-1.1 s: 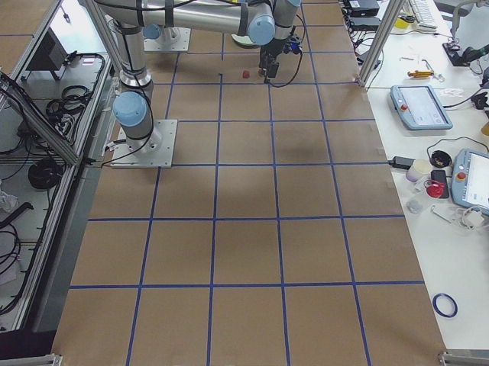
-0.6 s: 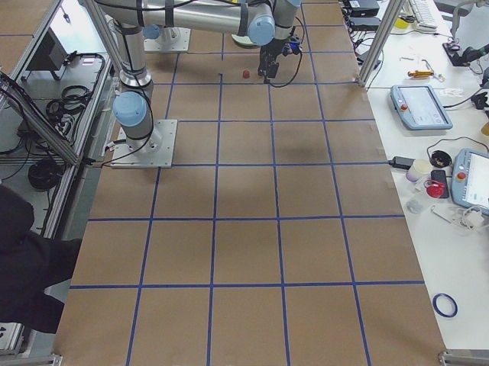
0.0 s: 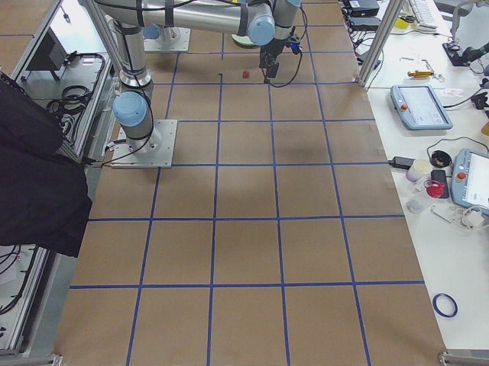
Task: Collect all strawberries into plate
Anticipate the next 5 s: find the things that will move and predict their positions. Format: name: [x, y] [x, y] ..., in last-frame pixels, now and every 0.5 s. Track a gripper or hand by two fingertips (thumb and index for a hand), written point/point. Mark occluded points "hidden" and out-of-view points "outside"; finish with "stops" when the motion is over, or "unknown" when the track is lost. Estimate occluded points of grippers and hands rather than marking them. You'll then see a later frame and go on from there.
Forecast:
red strawberry: [246, 74] [246, 74] [246, 74] [246, 74] [246, 74] [246, 74] [246, 74] [246, 74] [246, 74] [251, 65] hidden
human hand: outside outside outside outside outside outside [65, 108]/[66, 113] [69, 91]/[70, 96] [74, 73]/[76, 78] outside [112, 84]/[110, 92]
robot's left gripper: [263, 63]/[263, 66] [263, 39]/[263, 43] [254, 26]/[252, 30] [253, 22]/[248, 32] [257, 33]/[255, 42] [248, 52]/[250, 60] [243, 62]/[246, 70] [243, 69]/[246, 75] [243, 73]/[245, 76] [249, 62]/[250, 65] [250, 39]/[250, 43]

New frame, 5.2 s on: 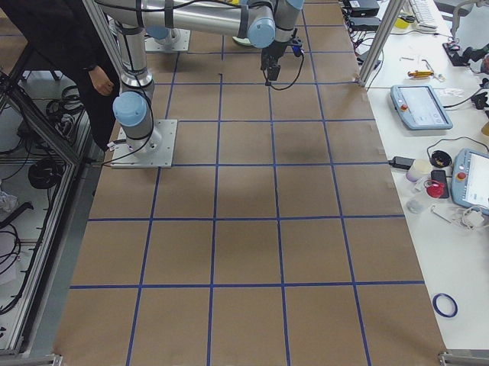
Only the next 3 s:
human hand: [112, 84]/[110, 92] [92, 93]/[90, 101] [72, 102]/[69, 109] [51, 111]/[49, 117] [56, 106]/[53, 112] [61, 101]/[59, 107] [67, 96]/[64, 101]
robot's left gripper: [250, 30]/[250, 34] [247, 26]/[246, 30] [258, 14]/[255, 25] outside/[269, 10] outside/[270, 0] outside/[264, 3] outside
robot's right gripper: [263, 71]/[267, 86] [263, 71]/[267, 86] [263, 70]/[267, 85] [266, 68]/[270, 82] [267, 57]/[271, 71] stops

